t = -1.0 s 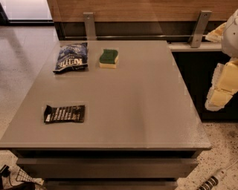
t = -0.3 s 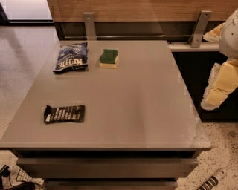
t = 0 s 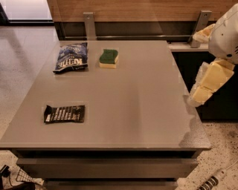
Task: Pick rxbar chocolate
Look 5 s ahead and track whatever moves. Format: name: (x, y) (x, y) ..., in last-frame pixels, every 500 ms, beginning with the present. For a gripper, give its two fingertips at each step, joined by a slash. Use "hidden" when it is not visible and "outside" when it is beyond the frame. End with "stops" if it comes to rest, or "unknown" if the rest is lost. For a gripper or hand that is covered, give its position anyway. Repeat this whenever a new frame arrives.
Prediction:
robot gripper: (194, 37)/(191, 103) (172, 42)/(166, 102) (148, 47)/(139, 103) (135, 49)/(126, 104) (133, 51)/(123, 105) (113, 61)/(103, 113) (93, 69)/(84, 120) (84, 76)/(74, 127) (77, 84)/(68, 136) (74, 88)/(66, 136) (71, 92)/(64, 137)

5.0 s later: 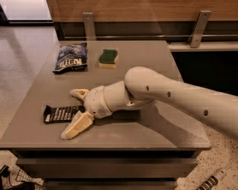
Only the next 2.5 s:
black rxbar chocolate bar: (64, 114) (64, 115) (63, 116) (64, 116) (67, 112) (71, 99)
robot gripper: (71, 92)/(64, 137) (68, 98)/(62, 132) (64, 104)/(61, 127) (63, 106)/(60, 122) (65, 101)/(62, 118) (69, 89)/(67, 107)

